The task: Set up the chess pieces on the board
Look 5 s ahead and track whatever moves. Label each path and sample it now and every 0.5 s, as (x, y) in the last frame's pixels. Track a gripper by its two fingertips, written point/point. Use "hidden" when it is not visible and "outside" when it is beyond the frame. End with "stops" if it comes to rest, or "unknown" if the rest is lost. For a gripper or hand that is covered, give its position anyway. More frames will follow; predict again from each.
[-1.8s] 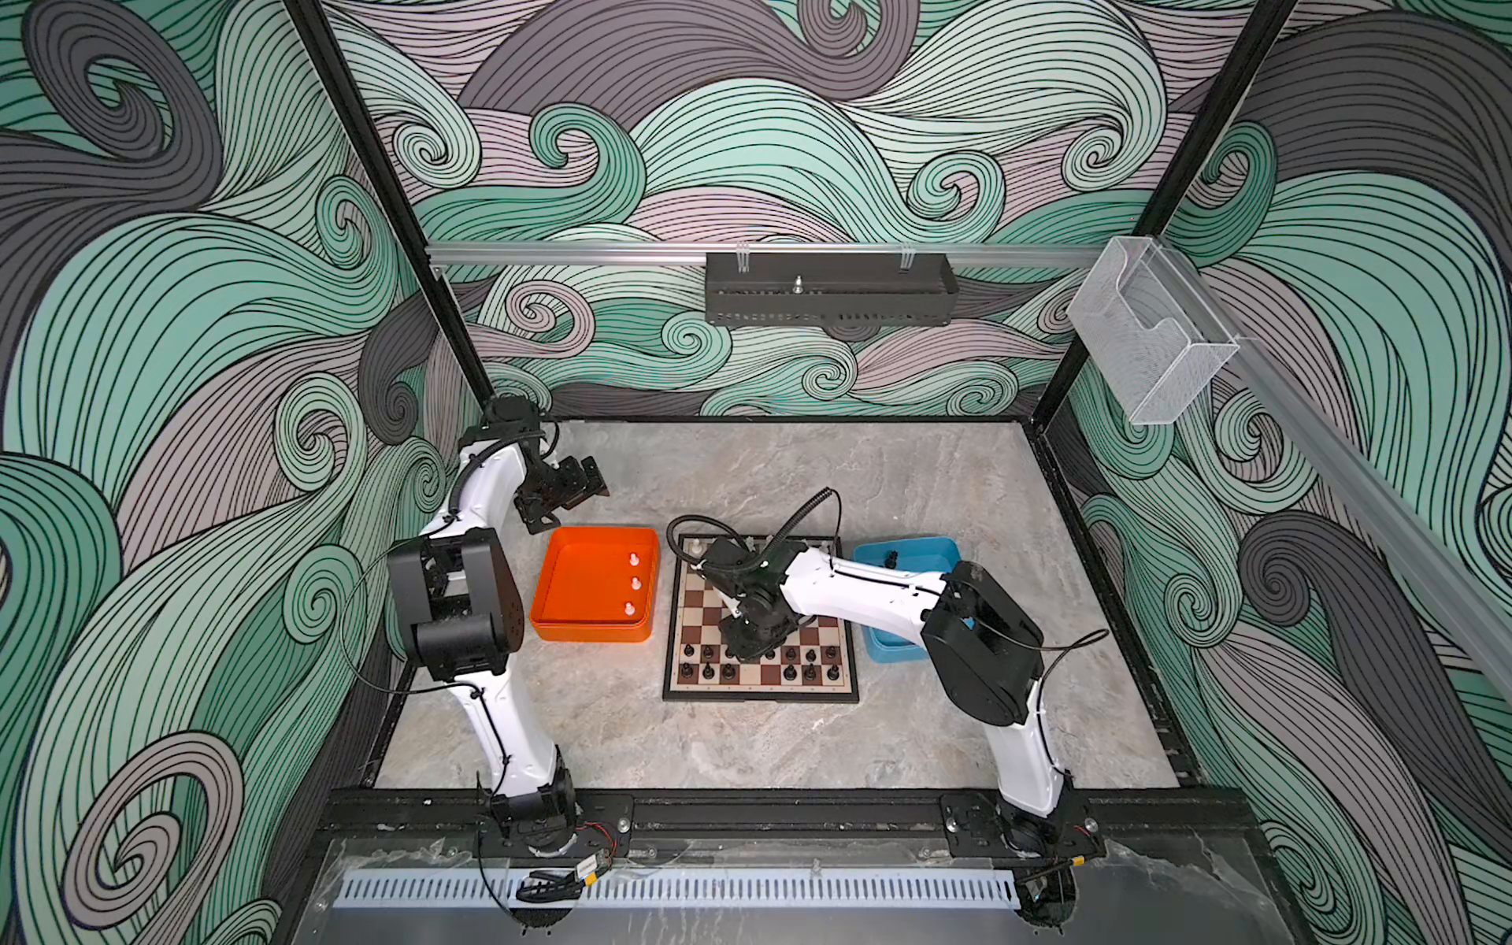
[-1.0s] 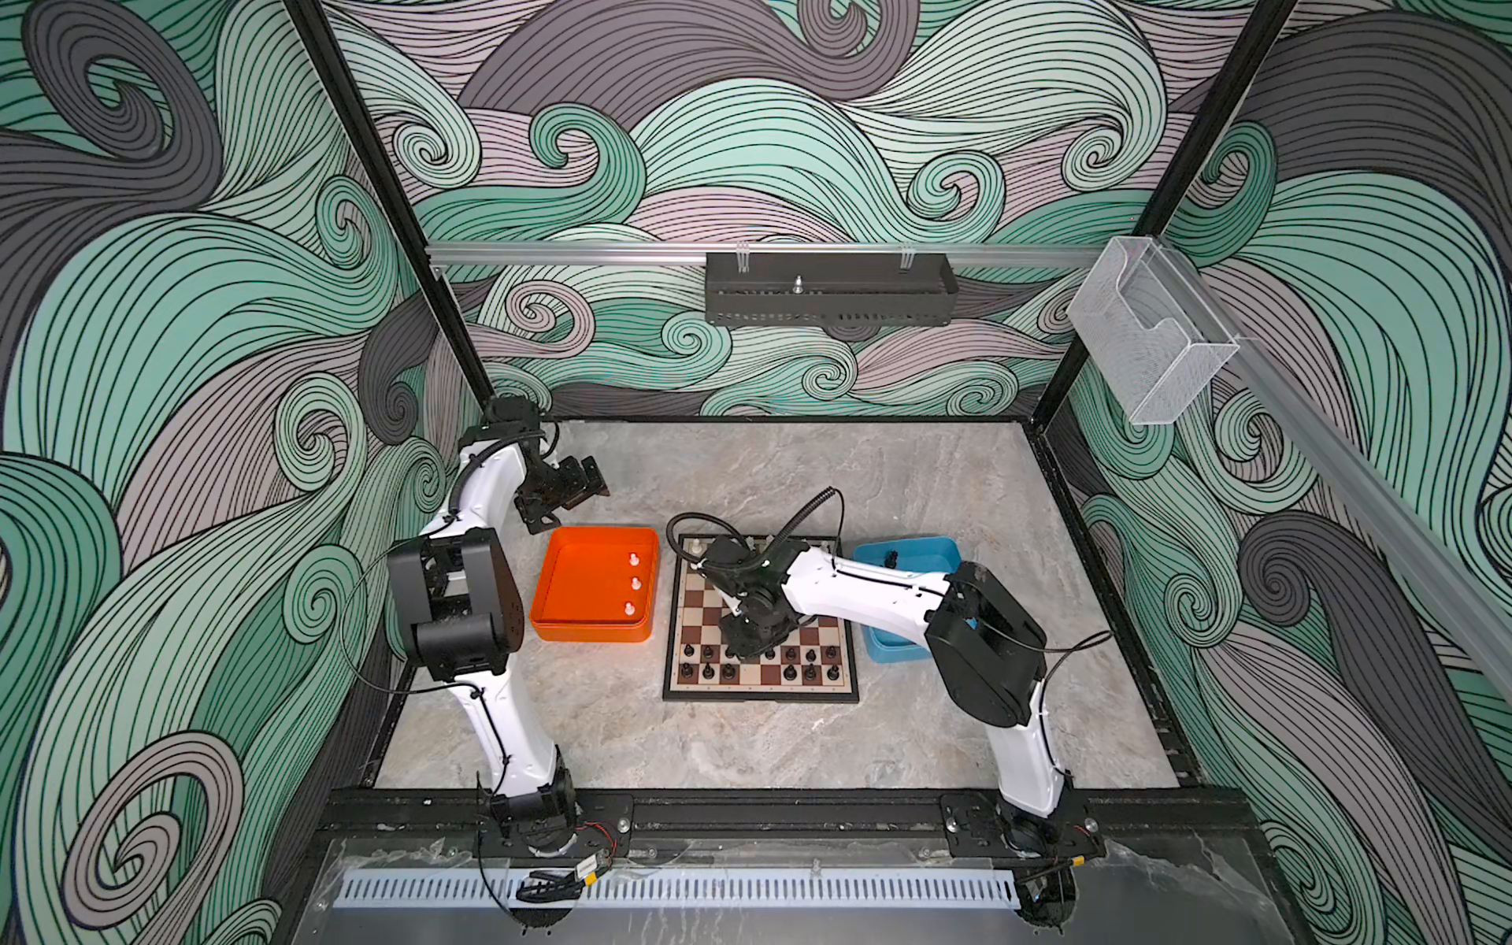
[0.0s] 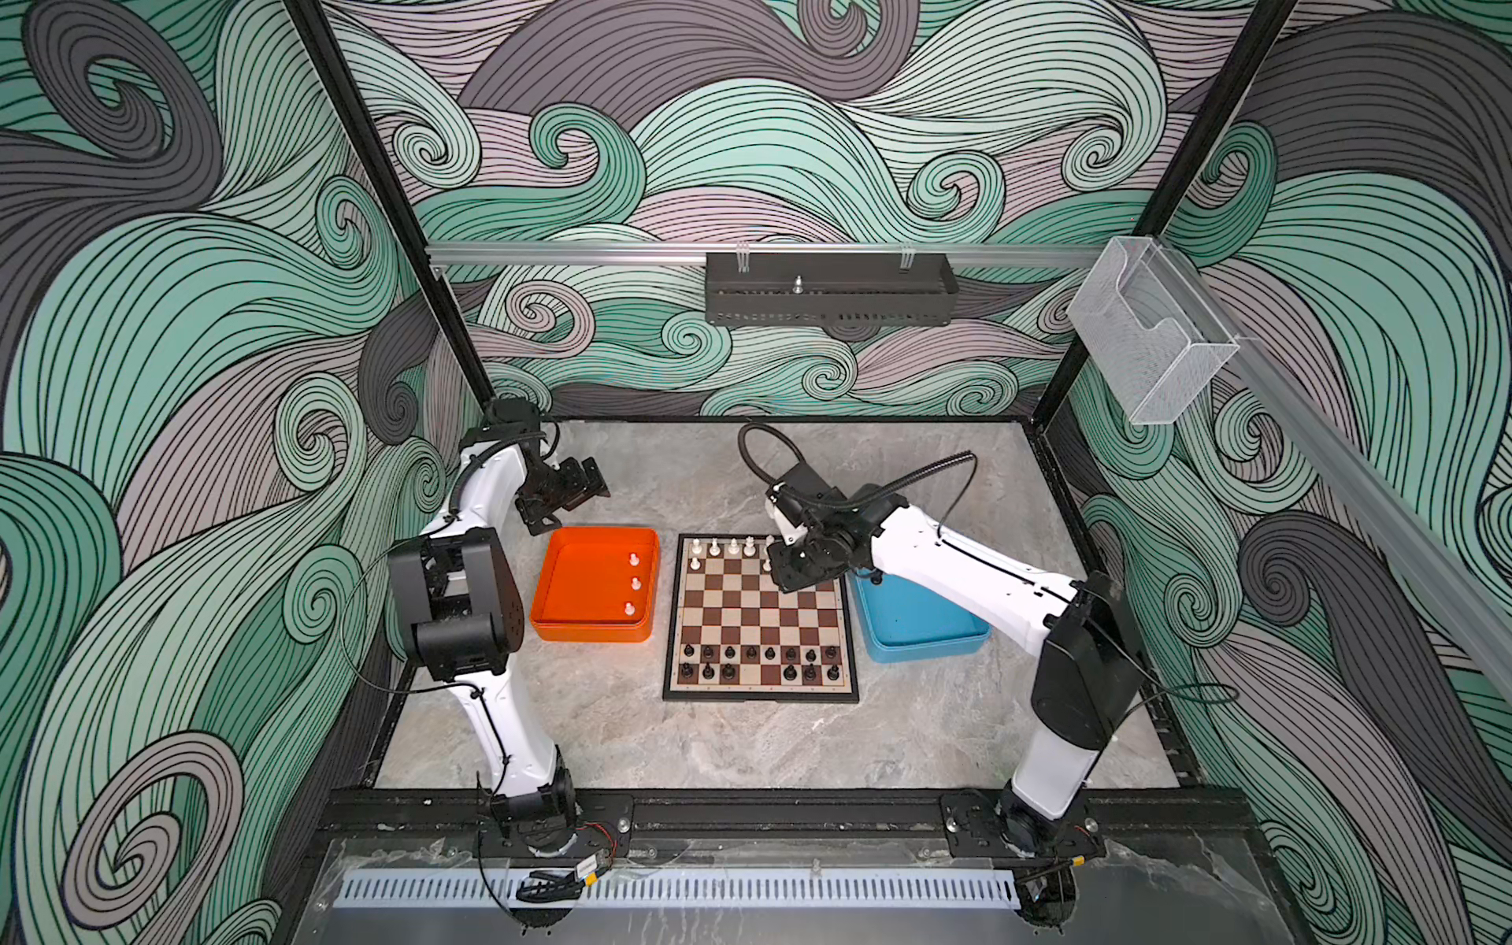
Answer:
white pawn: (635, 584) (635, 584) (635, 584) (635, 584) (635, 584) (635, 584) (635, 584) (634, 584) (631, 584) (627, 579) (653, 550)
robot's left gripper: (562, 523)/(607, 493) (575, 527)/(622, 500) (577, 564)/(626, 543) (605, 595)/(645, 582) (606, 583)/(637, 573) (612, 583)/(640, 575) (621, 584)/(639, 579) (627, 583)/(636, 580) (627, 583)/(635, 582) (627, 582)/(632, 581) (646, 546)/(651, 546)
robot's right gripper: (773, 579)/(795, 572) (824, 554)/(879, 547) (862, 547)/(921, 548) (870, 553)/(928, 555) stops

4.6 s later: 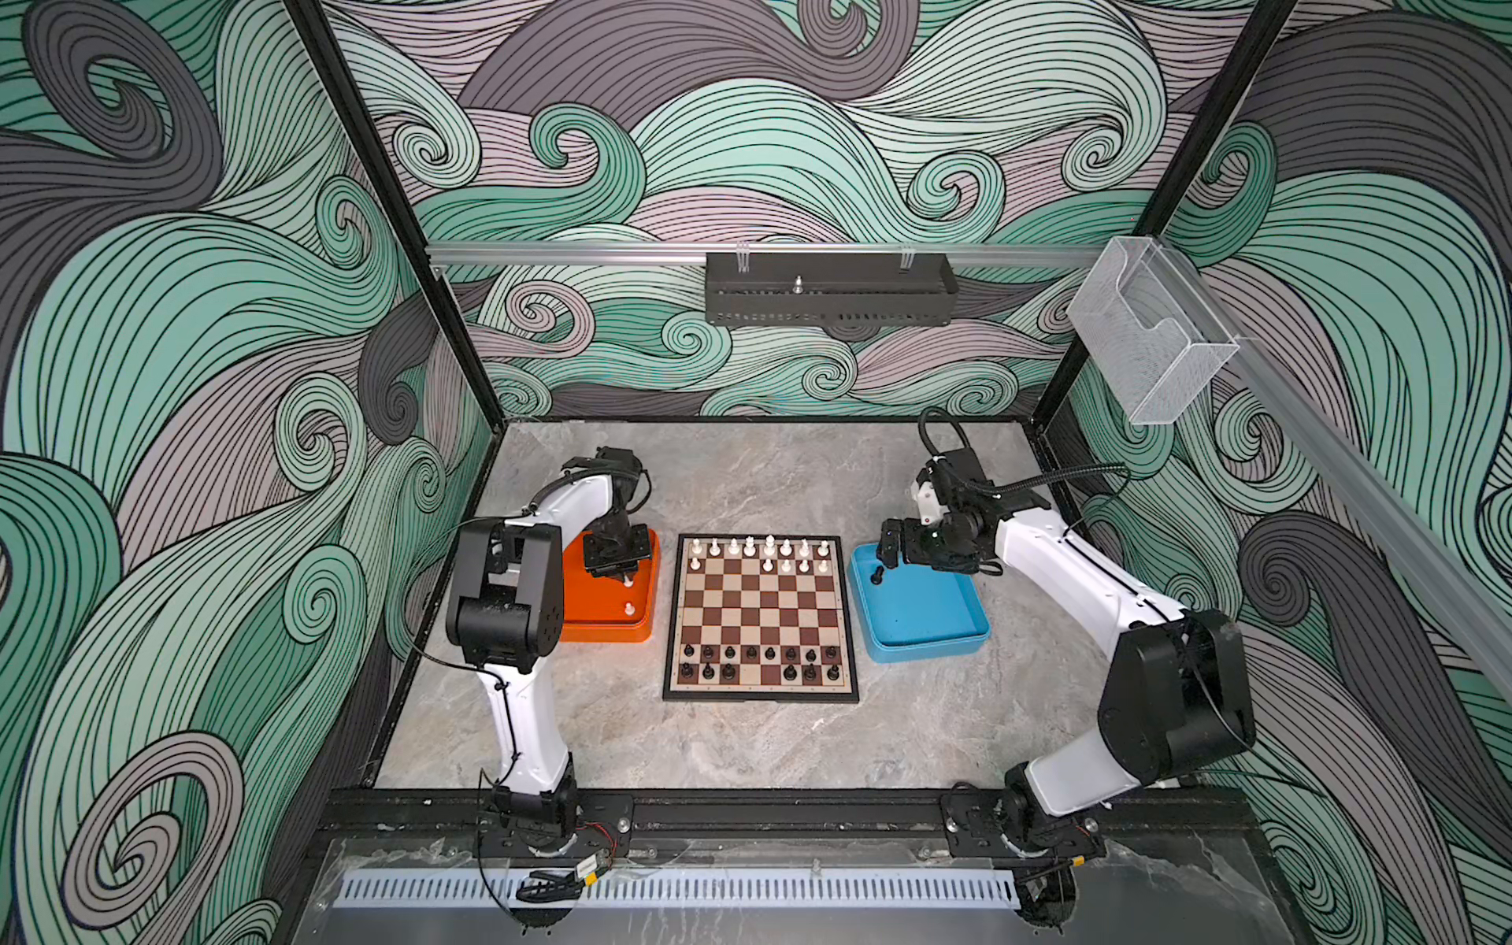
white pawn: (626, 579) (657, 546) (711, 546) (734, 556) (744, 560) stops
robot's left gripper: (626, 580)/(631, 579) (657, 543)/(662, 543) (729, 547)/(734, 548) (742, 556)/(747, 557) (744, 558)/(750, 559) stops

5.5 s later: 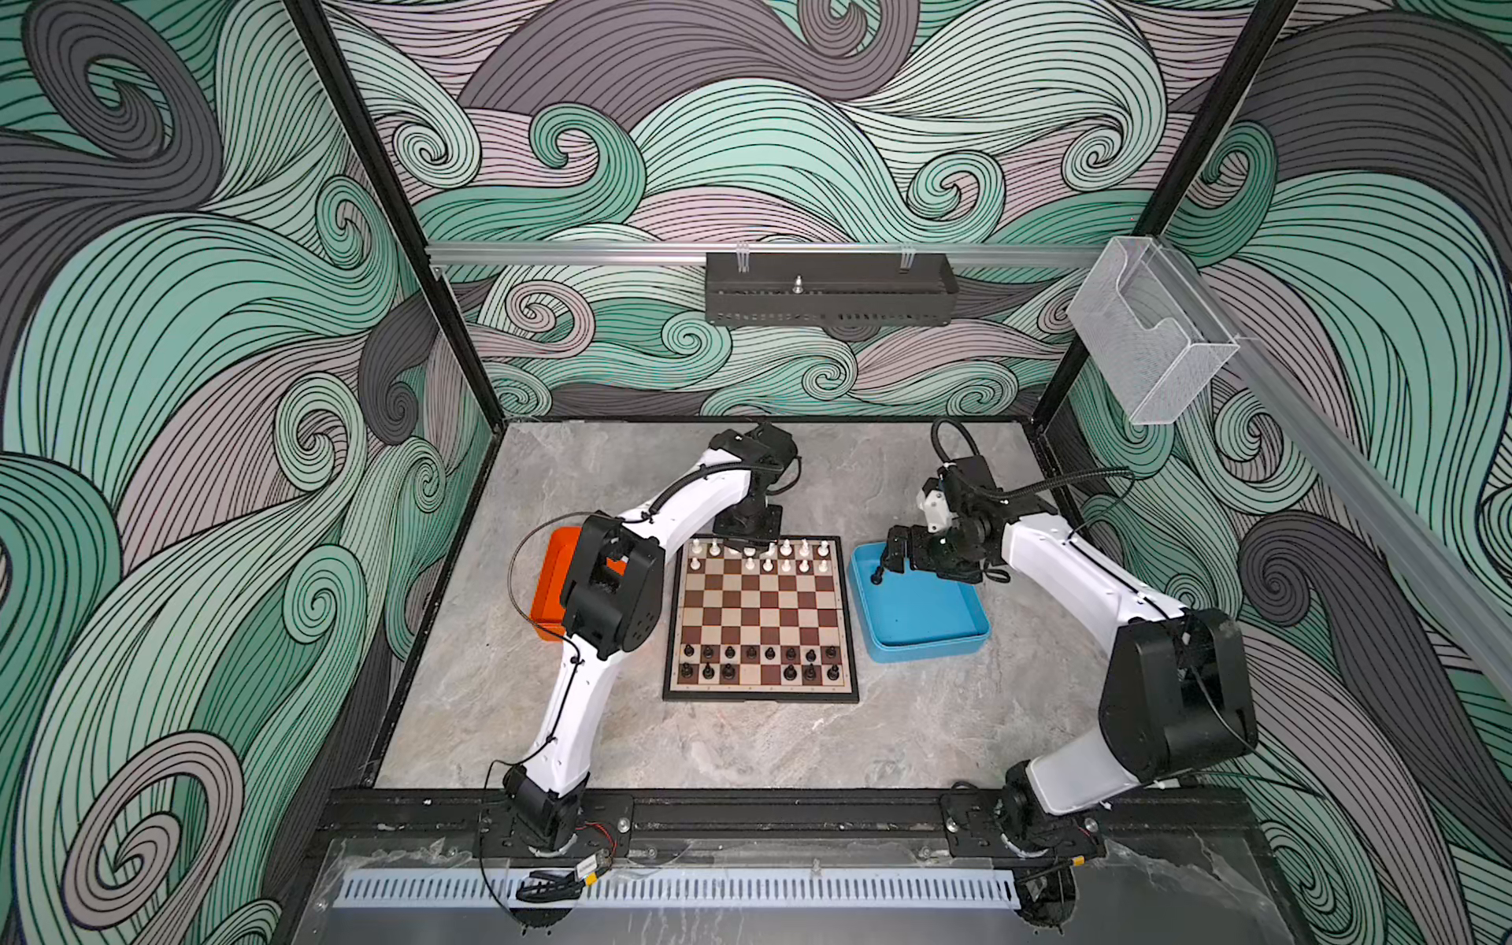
robot's left gripper: (744, 550)/(760, 552) (700, 528)/(746, 532) (587, 550)/(646, 538) (590, 594)/(636, 586) (602, 608)/(635, 602) (610, 606)/(636, 601) (615, 613)/(634, 609) stops
robot's right gripper: (883, 562)/(937, 570) (884, 560)/(938, 569) (877, 526)/(930, 538) (868, 532)/(920, 542) (873, 532)/(925, 543) (870, 528)/(921, 540) (853, 524)/(897, 538) stops

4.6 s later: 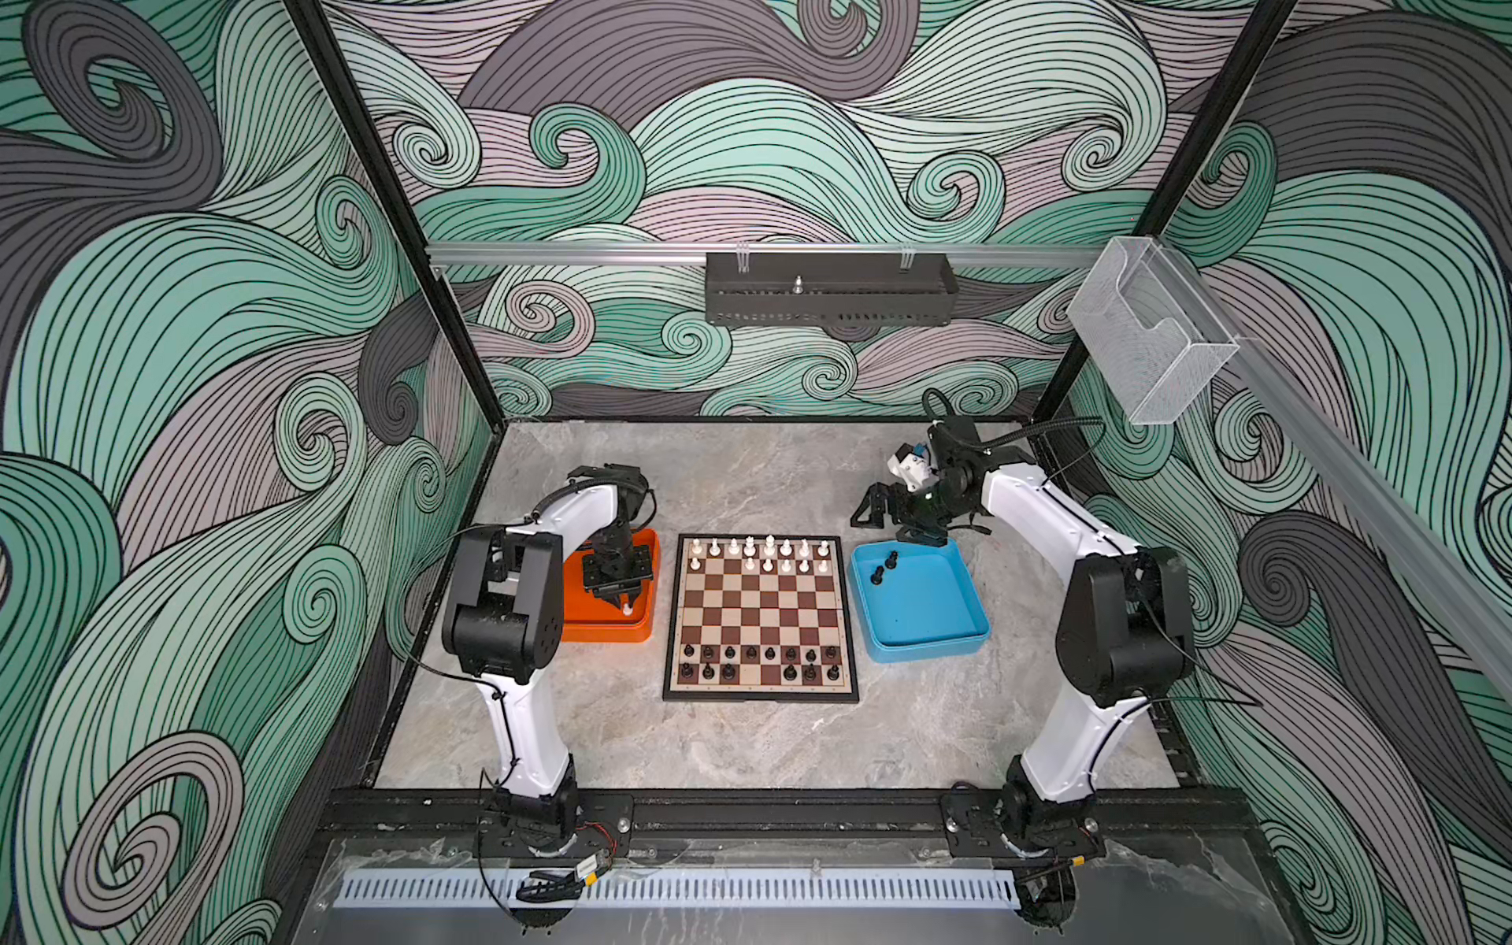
white pawn: (626, 607) (626, 607) (626, 607) (626, 602) (625, 592) (638, 580) (675, 566) (697, 556) (705, 558) stops
robot's left gripper: (621, 607)/(632, 605) (623, 606)/(633, 605) (624, 608)/(632, 606) (624, 609)/(631, 608) (622, 591)/(629, 590) (621, 575)/(628, 574) (667, 550)/(674, 550) (695, 553)/(703, 553) (706, 556)/(713, 556) stops

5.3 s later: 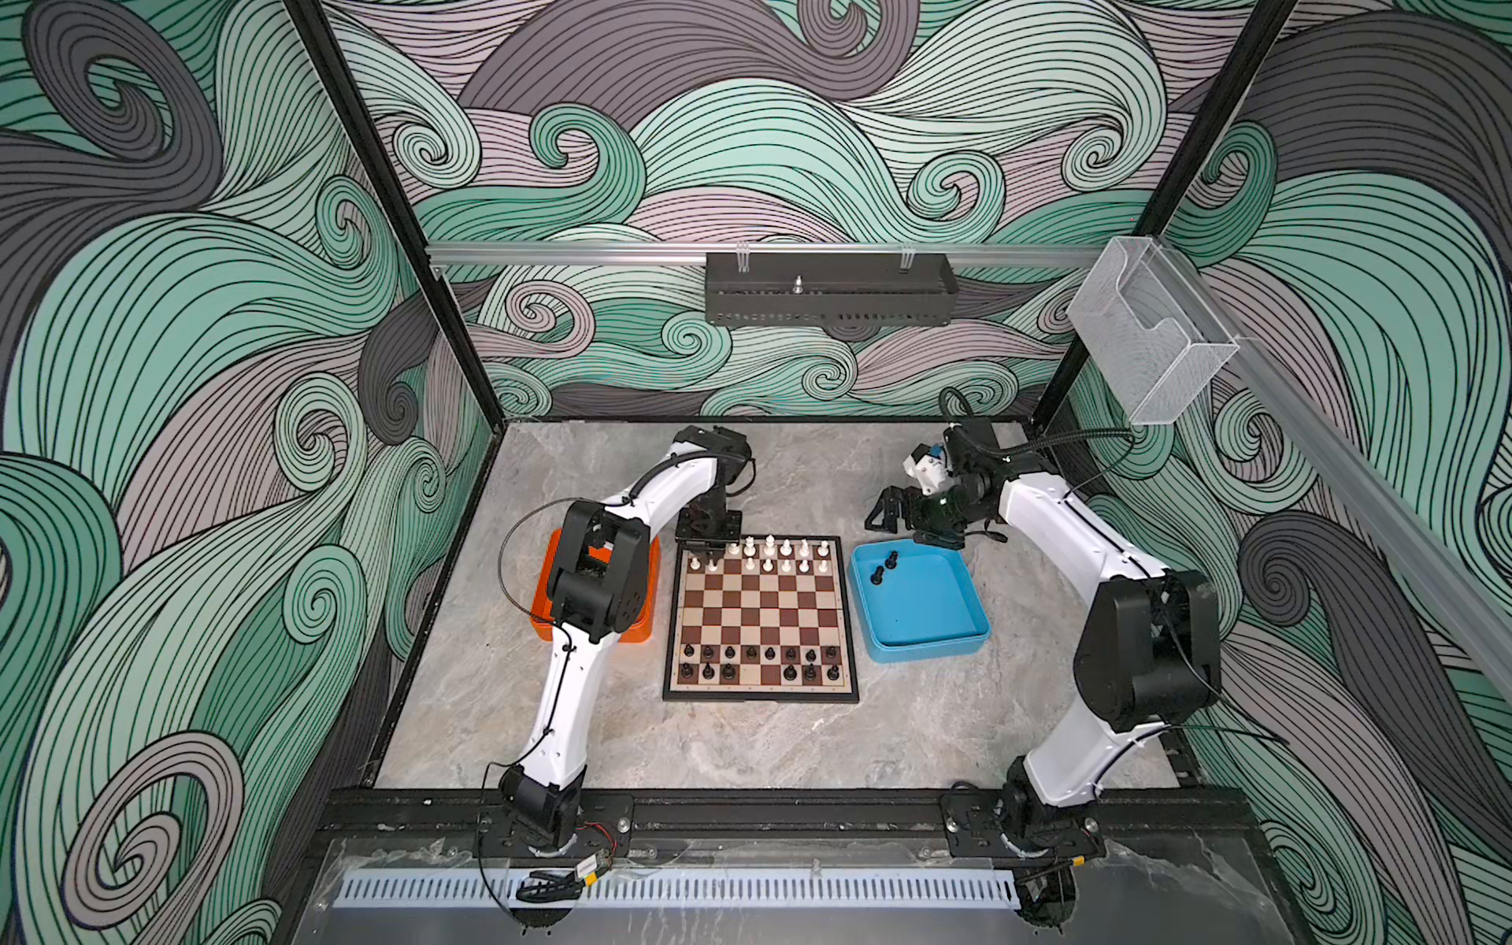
robot's left gripper: (710, 562)/(717, 563) (711, 560)/(718, 561) (713, 560)/(719, 561) (713, 560)/(719, 561) (712, 562)/(717, 562) (711, 563)/(720, 563) (704, 562)/(729, 564) (702, 526)/(734, 527) (649, 526)/(707, 526) (573, 505)/(628, 490) (570, 517)/(623, 500)
robot's right gripper: (868, 525)/(914, 538) (868, 525)/(914, 538) (868, 525)/(914, 538) (868, 525)/(914, 538) (868, 526)/(914, 539) (868, 526)/(914, 539) (868, 526)/(914, 539) (871, 526)/(918, 540) (888, 530)/(938, 545) (891, 546)/(942, 555) (875, 564)/(916, 565)

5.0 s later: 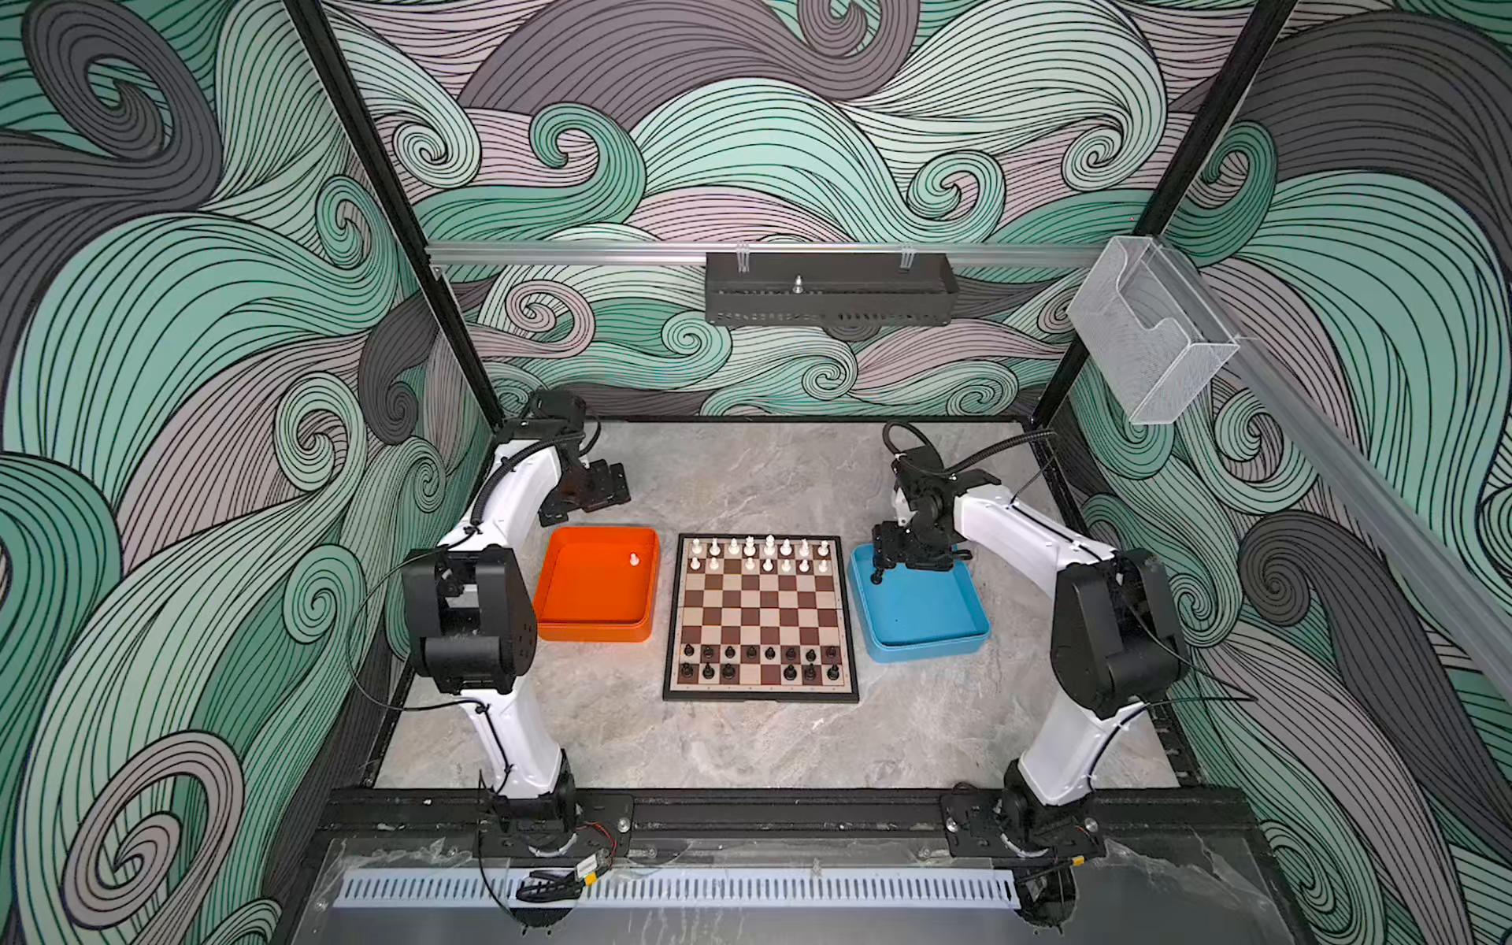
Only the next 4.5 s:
tall black chess piece: (891, 560) hidden hidden (891, 560) (892, 560) (893, 560) (861, 573) (796, 633) (772, 654) (765, 659)
robot's right gripper: (875, 564)/(916, 566) (874, 569)/(901, 570) (873, 568)/(892, 569) (874, 567)/(887, 567) (874, 570)/(885, 570) (877, 569)/(884, 569) (857, 563)/(865, 562) (789, 627)/(797, 622) (765, 648)/(773, 643) (764, 649)/(771, 644)

